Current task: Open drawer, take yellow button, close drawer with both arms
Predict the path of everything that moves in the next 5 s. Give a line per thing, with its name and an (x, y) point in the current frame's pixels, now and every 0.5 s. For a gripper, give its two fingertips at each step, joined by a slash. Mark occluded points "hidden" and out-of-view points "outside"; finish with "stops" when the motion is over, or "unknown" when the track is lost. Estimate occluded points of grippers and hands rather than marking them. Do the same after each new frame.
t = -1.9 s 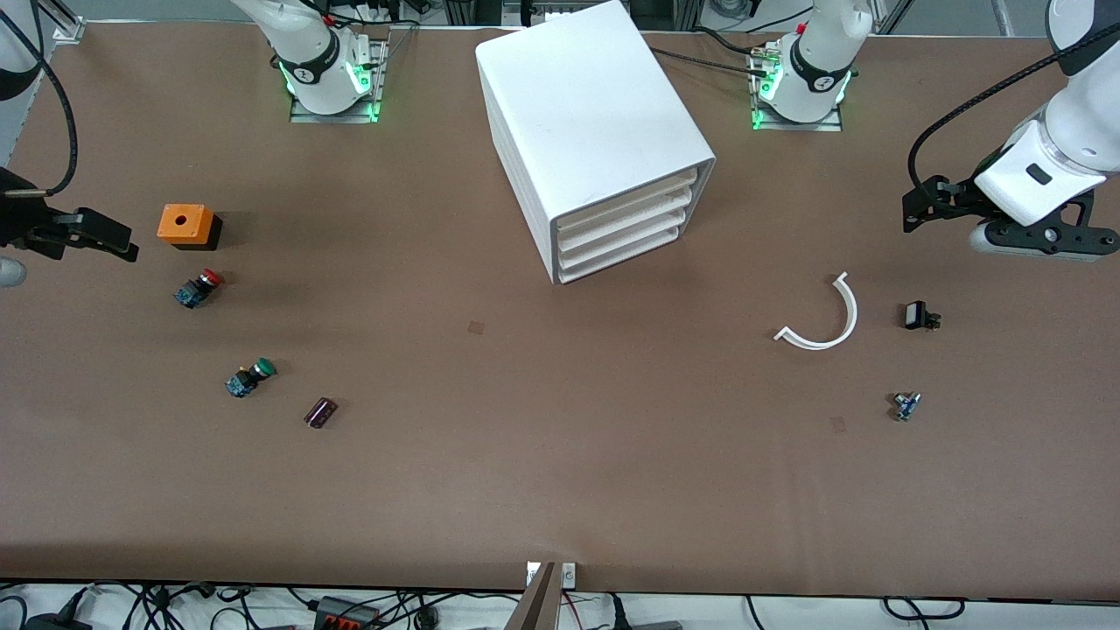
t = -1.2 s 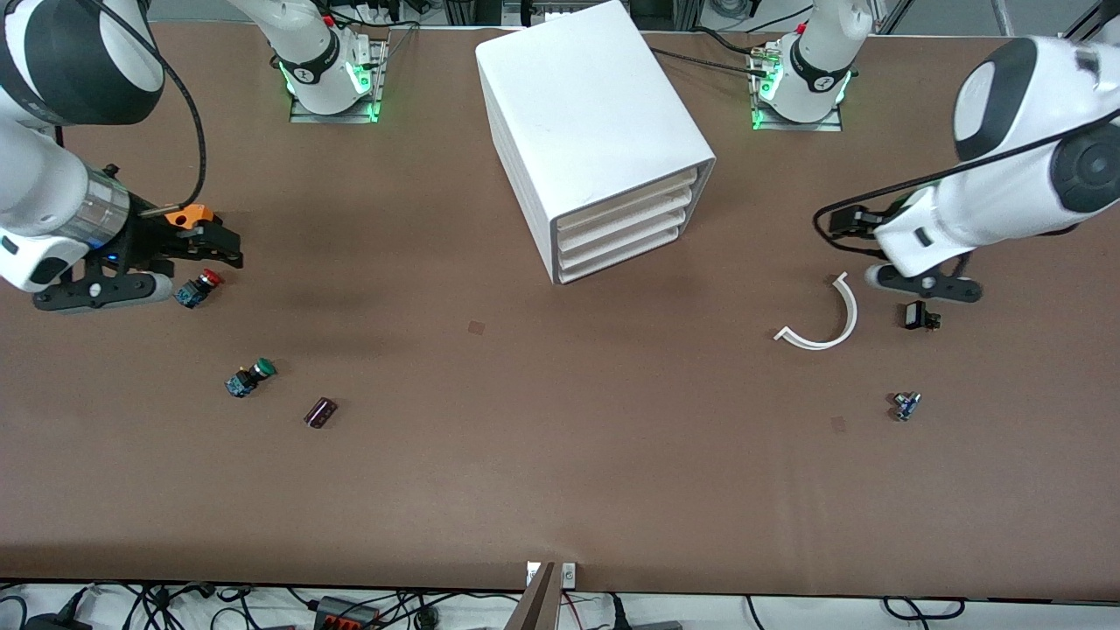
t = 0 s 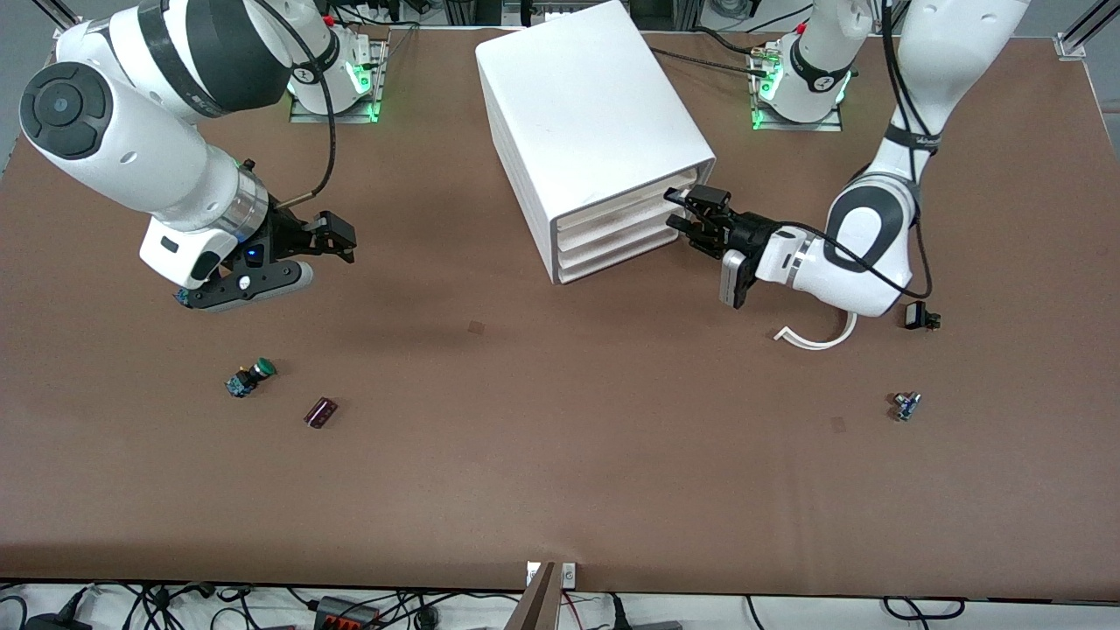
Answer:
white drawer: (605, 149) (605, 149) (605, 149) (615, 168) (632, 199) (647, 229) stops
robot's left gripper: (666, 195)/(668, 219) (655, 191)/(653, 204) (649, 190)/(648, 195) (663, 211)/(663, 215) (696, 262)/(697, 267) (710, 269)/(714, 286) (759, 269)/(790, 289) (804, 282)/(851, 293) (802, 287)/(854, 283) (795, 286)/(848, 281) (792, 284)/(845, 279)
robot's right gripper: (286, 275)/(347, 259) (290, 286)/(350, 270) (308, 289)/(368, 272) (318, 296)/(378, 277) (359, 310)/(419, 287) (447, 294)/(506, 268) (532, 272)/(592, 248) (590, 260)/(646, 239) (613, 265)/(665, 243) (623, 268)/(666, 250) (635, 263)/(664, 250)

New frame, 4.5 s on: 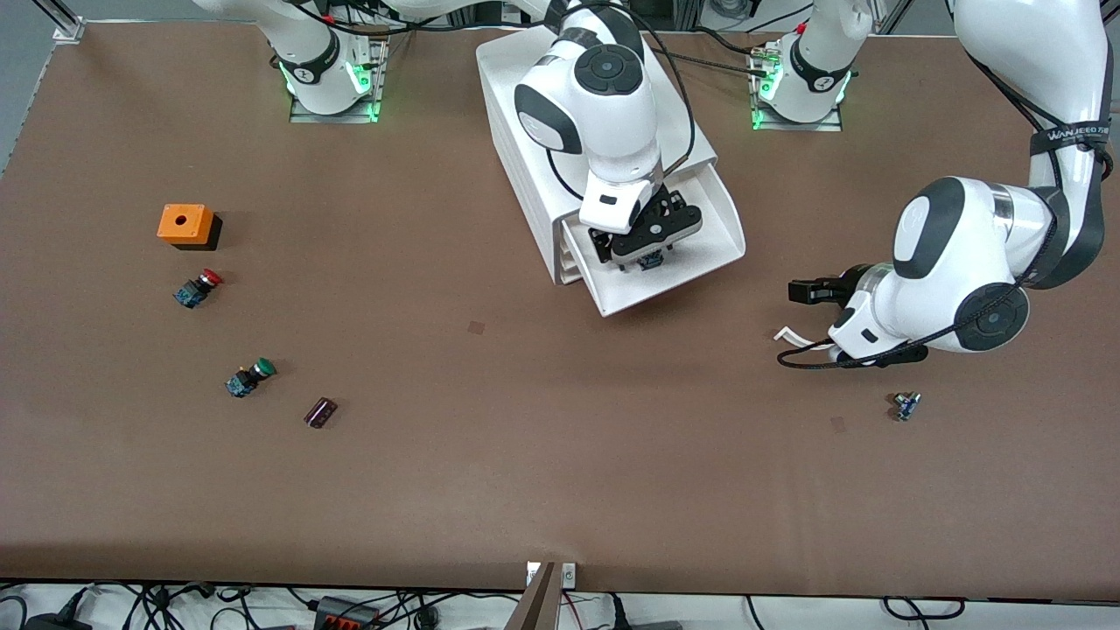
white drawer: (647, 229) (647, 229) (647, 229) (647, 229) (647, 229) (644, 222) (624, 186) (608, 154) stops
yellow push button: (644, 245) (644, 245) (645, 247) (614, 261) hidden (380, 344) (367, 339) stops
robot's left gripper: (795, 286)/(848, 281) (792, 284)/(845, 279) (792, 283)/(839, 279) (788, 288)/(836, 282) (728, 311)/(775, 298) (663, 299)/(710, 284) (631, 265)/(680, 251) (615, 233)/(664, 223) (613, 228)/(662, 218) (682, 261)/(737, 249) (820, 283)/(885, 285)
robot's right gripper: (621, 268)/(666, 248) (634, 264)/(665, 250) (637, 264)/(659, 254) (596, 277)/(622, 269) (452, 345)/(479, 344) (363, 363)/(387, 362) (358, 355)/(379, 354) (357, 352)/(377, 350) (340, 348)/(380, 345) (265, 343)/(322, 343) (187, 326)/(248, 331)

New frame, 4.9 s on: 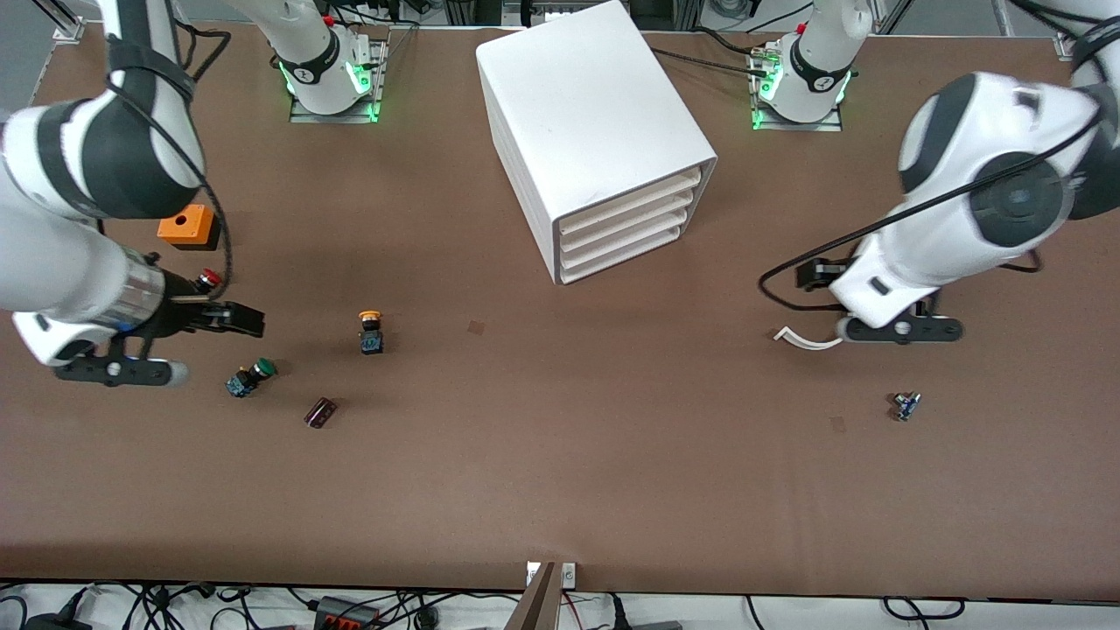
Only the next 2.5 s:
robot's left gripper: (808, 284)/(872, 284) (947, 229)/(1018, 236) (948, 221)/(1021, 228) (950, 220)/(1023, 227) (961, 208)/(1034, 214) (956, 206)/(1029, 212)
robot's right gripper: (196, 326)/(257, 331) (86, 315)/(149, 328) (17, 291)/(83, 298) (46, 279)/(113, 284) (56, 247)/(123, 252) (66, 246)/(132, 250)

